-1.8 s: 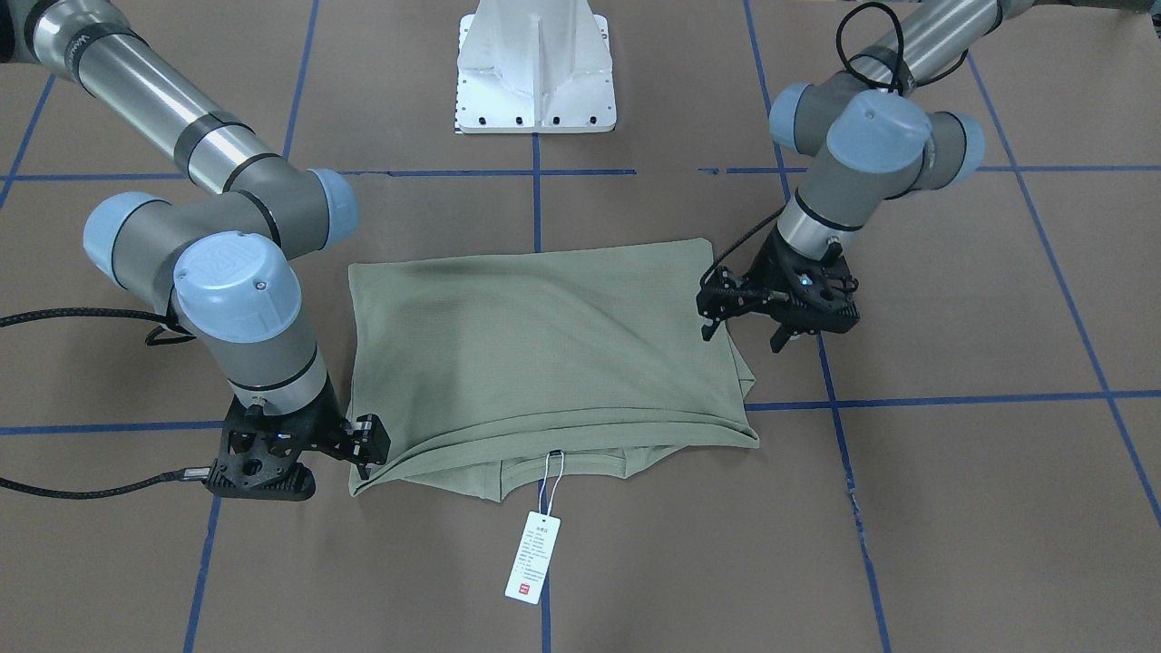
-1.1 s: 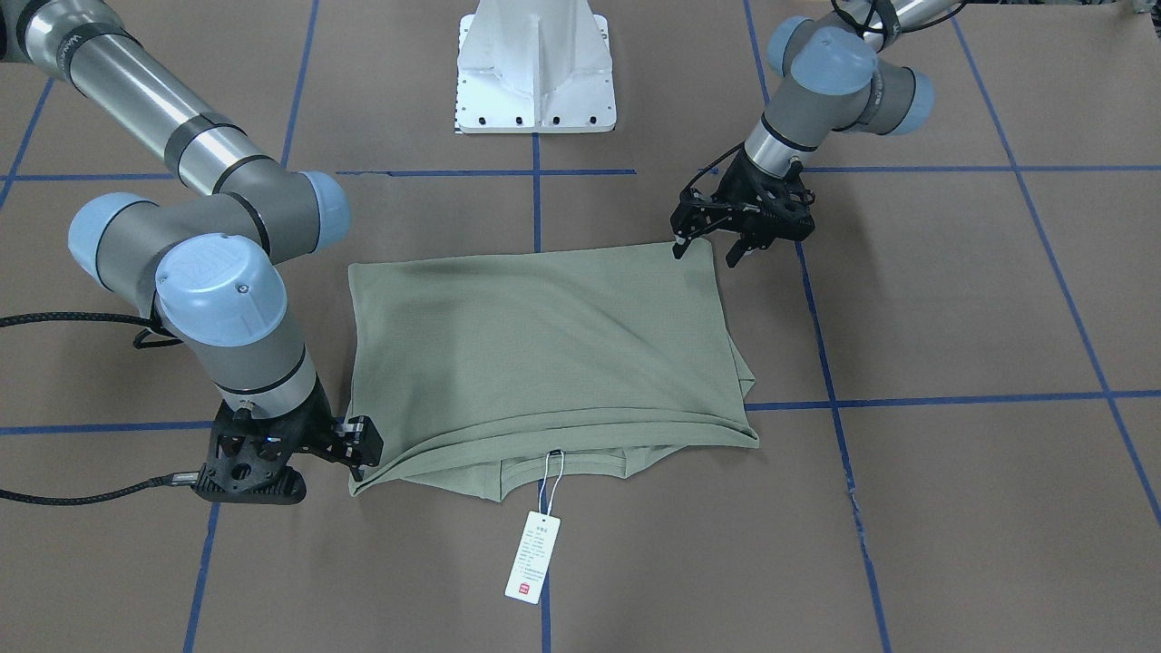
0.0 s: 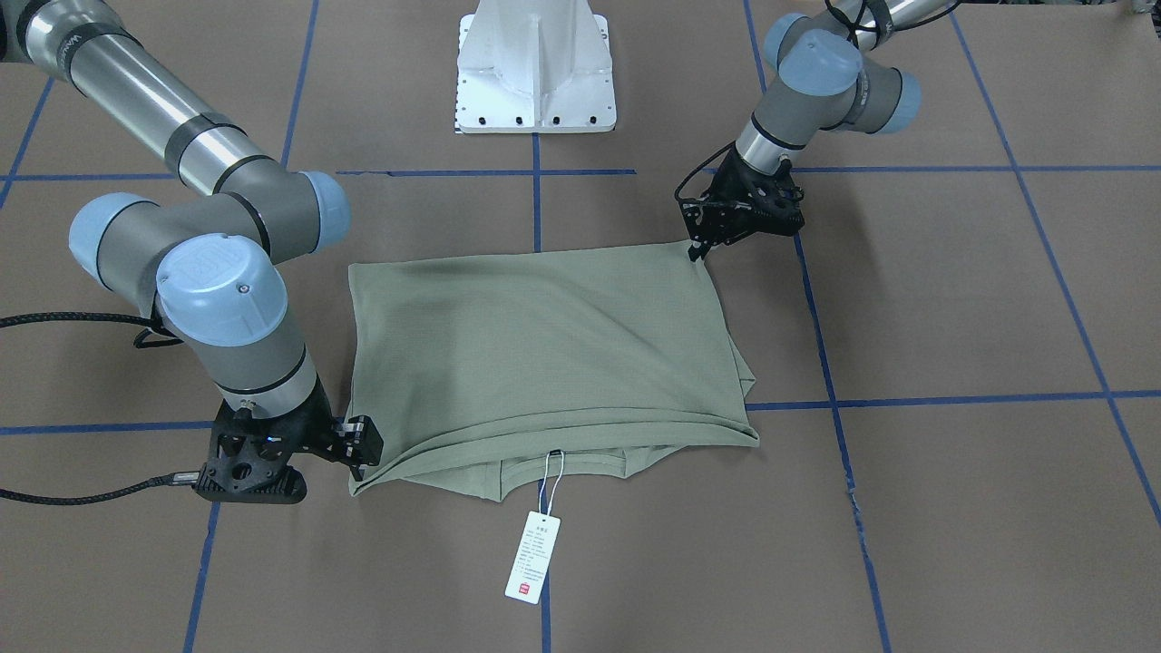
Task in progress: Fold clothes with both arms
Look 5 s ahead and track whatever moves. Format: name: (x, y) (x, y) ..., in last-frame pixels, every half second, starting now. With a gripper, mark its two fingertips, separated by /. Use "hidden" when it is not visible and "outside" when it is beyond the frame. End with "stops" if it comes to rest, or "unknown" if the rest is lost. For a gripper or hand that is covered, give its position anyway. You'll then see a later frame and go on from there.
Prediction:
olive green shirt: (544, 361) (590, 382) (635, 403) (668, 423) (690, 442) (711, 461) (711, 461) (711, 461) (711, 461) (711, 461) (670, 444)
robot's left gripper: (695, 259)/(693, 259) (739, 271)/(737, 271) (844, 381)/(842, 380) (897, 527)/(895, 527) (937, 565)/(903, 559) (941, 531)/(865, 511) (938, 523)/(862, 503) stops
robot's right gripper: (357, 475)/(279, 471) (355, 474)/(277, 471) (356, 474)/(278, 470) (359, 473)/(281, 470) (402, 465)/(326, 461) (531, 448)/(466, 437) (574, 431)/(531, 425) (568, 432)/(538, 428) (560, 433)/(533, 430) (552, 433)/(544, 432) (544, 425)/(544, 425)

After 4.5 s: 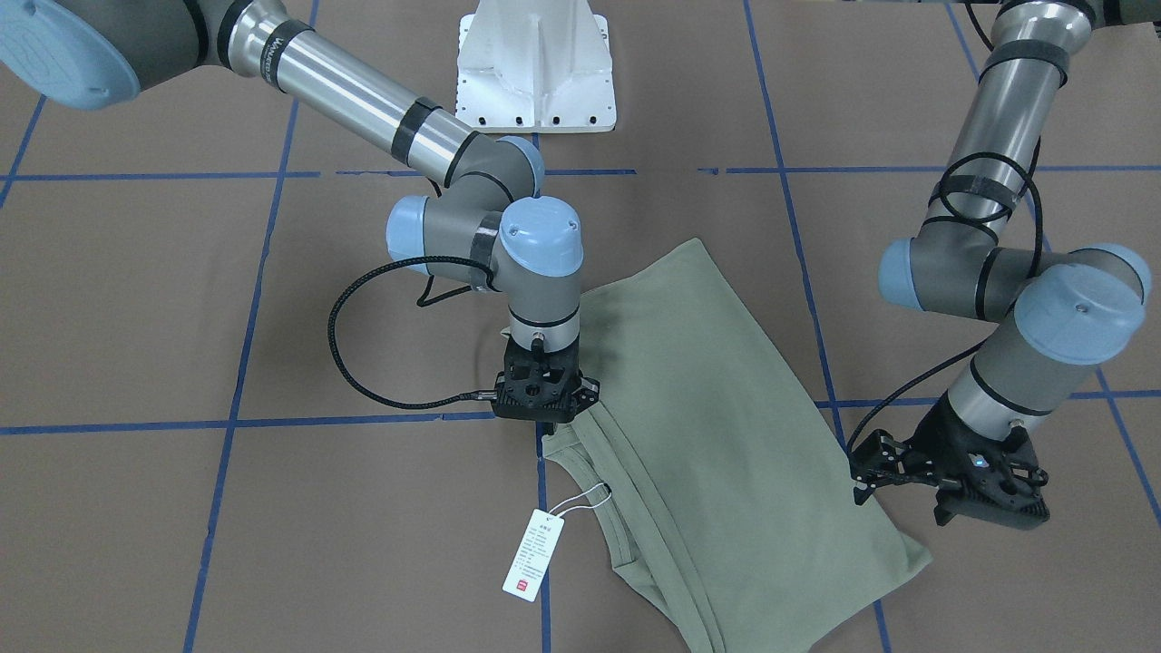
olive green shirt: (711, 461) (666, 443) (621, 425) (564, 389) (544, 377) stops
robot's right gripper: (551, 432)/(546, 432) (541, 421)/(541, 421) (476, 347)/(476, 347) (430, 267)/(429, 267) (442, 253)/(425, 253) (487, 243)/(428, 248) (495, 248)/(449, 254) (482, 245)/(437, 252) (462, 248)/(418, 253) (415, 247)/(376, 249) (429, 243)/(409, 244)

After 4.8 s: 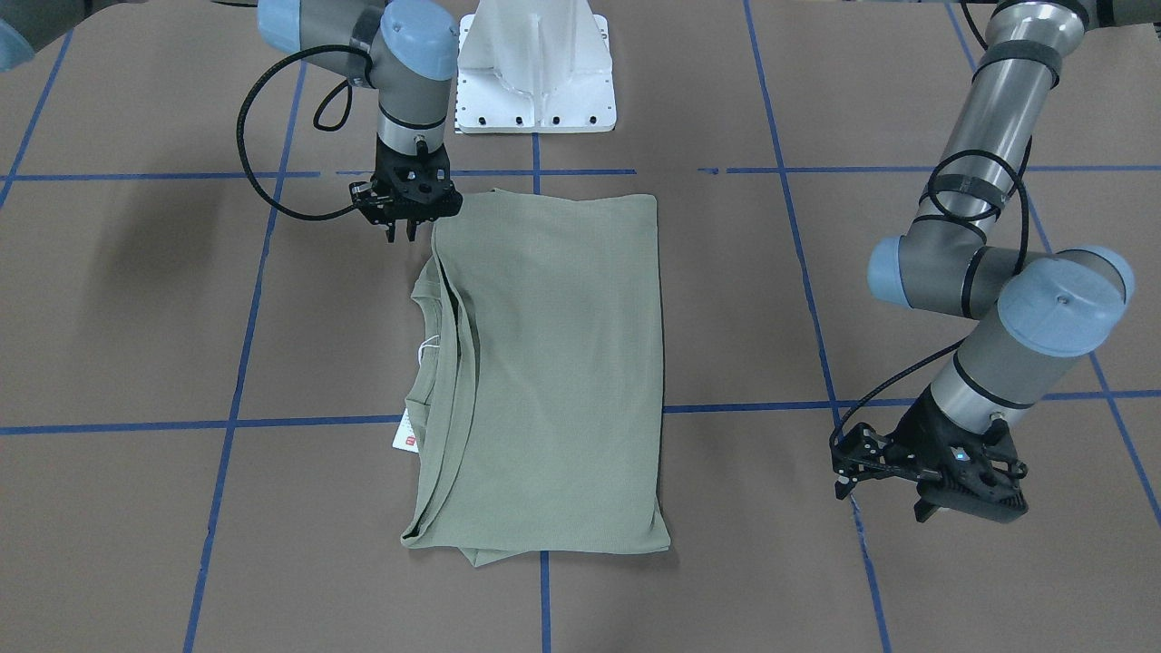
robot's left gripper: (914, 514)/(841, 493) (912, 514)/(839, 492) (912, 514)/(839, 492) (911, 513)/(838, 492) (911, 513)/(838, 492) (911, 513)/(838, 492) (910, 513)/(837, 491) (910, 513)/(837, 491) (909, 512)/(837, 491) (901, 510)/(829, 488) (831, 439)/(767, 423)
robot's right gripper: (411, 240)/(392, 241) (464, 275)/(442, 277) (475, 301)/(449, 304) (452, 308)/(423, 311) (398, 310)/(368, 313) (420, 320)/(375, 324) (468, 372)/(410, 377) (454, 381)/(397, 385) (406, 377)/(348, 382) (377, 381)/(312, 388) (405, 360)/(336, 366)

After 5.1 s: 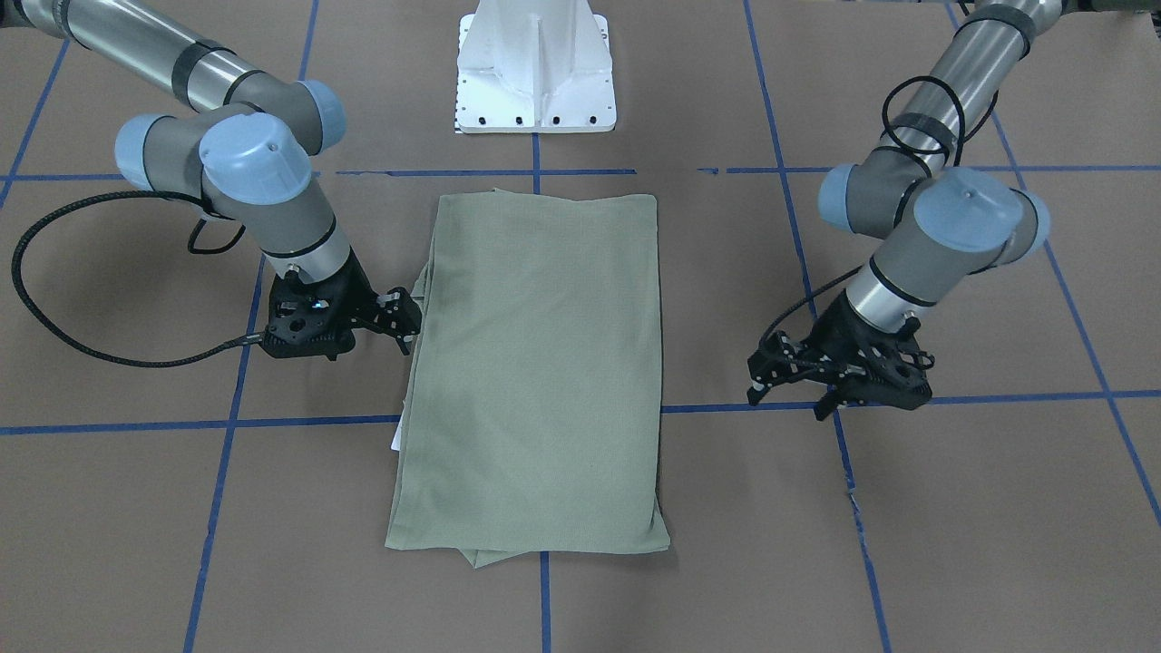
robot's left gripper: (816, 416)/(754, 402) (736, 278)/(685, 265) (679, 225)/(639, 219) (665, 212)/(628, 208) (660, 211)/(625, 207) (654, 206)/(621, 203) (635, 204)/(629, 203) stops
robot's right gripper: (406, 351)/(339, 356) (415, 282)/(361, 281) (423, 260)/(371, 258) (425, 259)/(373, 257) (427, 257)/(375, 256) (427, 257)/(375, 256) (433, 255)/(381, 253) (461, 224)/(416, 212) (485, 205)/(444, 183) (491, 216)/(450, 193) (495, 220)/(456, 199)

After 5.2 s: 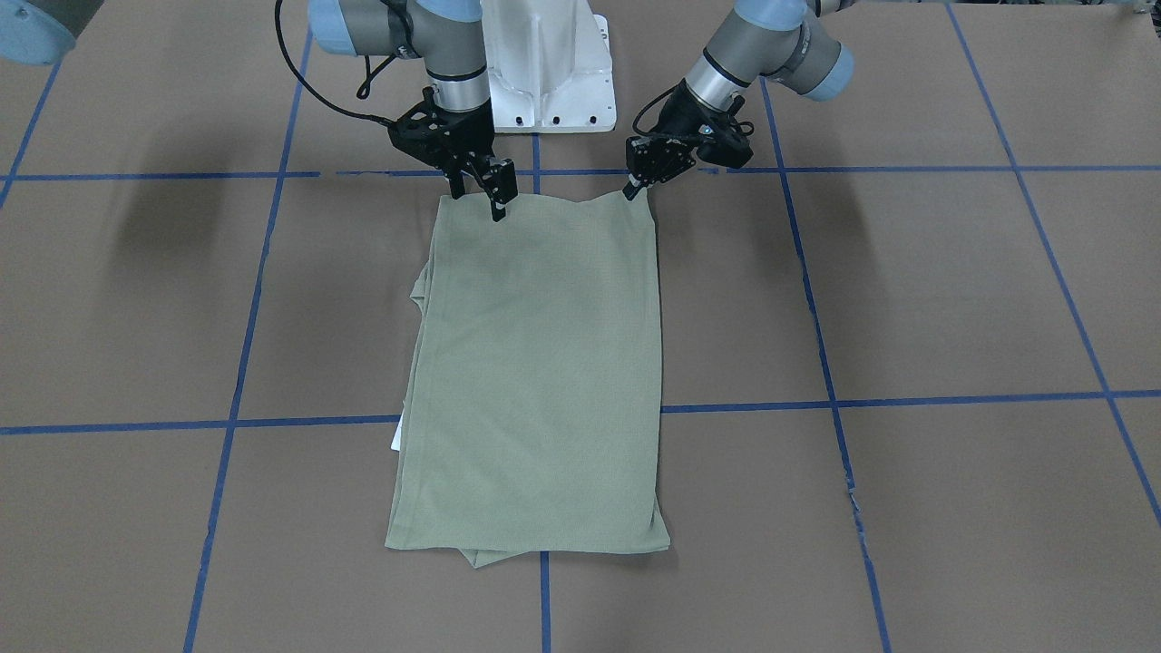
olive green shirt: (535, 379) (535, 379) (535, 379) (534, 350) (533, 313) (537, 263) (540, 250) (541, 280) (542, 304) (541, 312) (541, 316)
robot's left gripper: (629, 199)/(627, 199) (628, 197)/(627, 197) (627, 195)/(626, 195) (624, 191)/(623, 191) (613, 126)/(612, 126) (620, 32)/(619, 31) (612, 143)/(610, 142) (635, 263)/(634, 262) (646, 313)/(645, 313) (647, 332)/(646, 332) (683, 344)/(641, 339)
robot's right gripper: (499, 221)/(461, 201) (498, 222)/(465, 204) (497, 221)/(473, 208) (488, 214)/(486, 212) (477, 154)/(474, 153) (457, 87)/(454, 85) (464, 179)/(460, 178) (467, 265)/(463, 264) (479, 323)/(476, 322) (469, 345)/(466, 344) (504, 343)/(463, 332)

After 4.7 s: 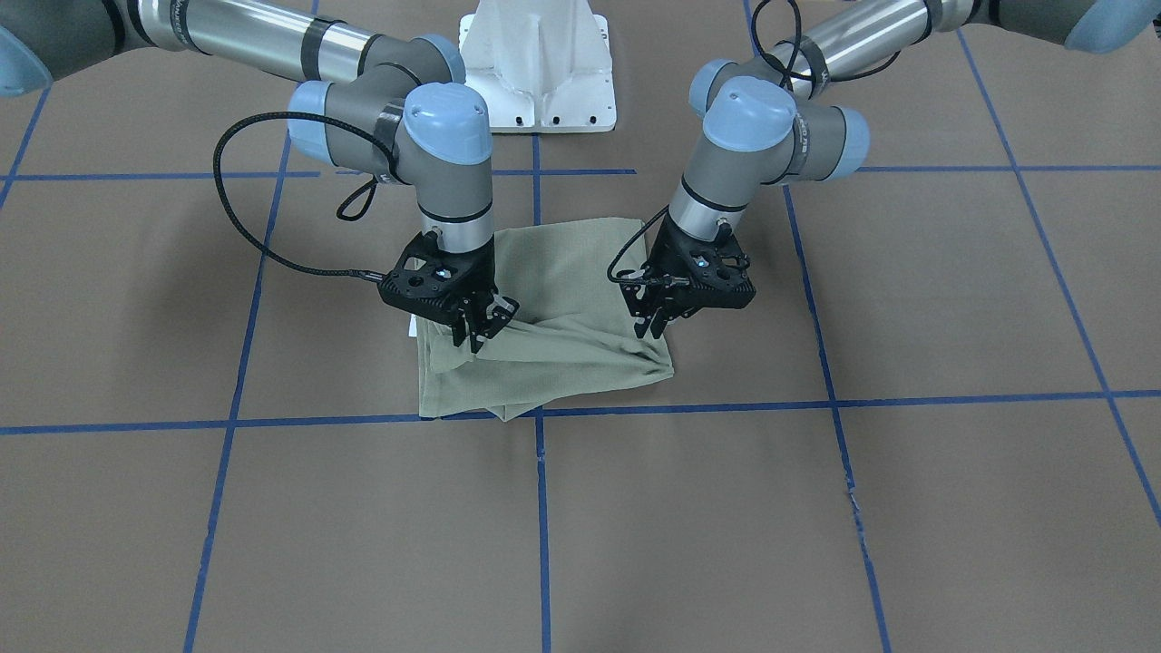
robot's left gripper: (650, 336)/(644, 335) (710, 347)/(649, 337) (726, 353)/(662, 340) (726, 352)/(662, 340) (725, 351)/(660, 338) (726, 351)/(662, 338) (768, 350)/(703, 337) (744, 344)/(679, 335) (684, 319)/(623, 311) (681, 338)/(620, 333) (724, 409)/(658, 410)
robot's right gripper: (474, 349)/(464, 346) (524, 326)/(465, 314) (538, 304)/(475, 299) (501, 347)/(437, 345) (423, 424)/(351, 423) (397, 451)/(320, 454) (317, 459)/(231, 471) (250, 469)/(159, 486) stops

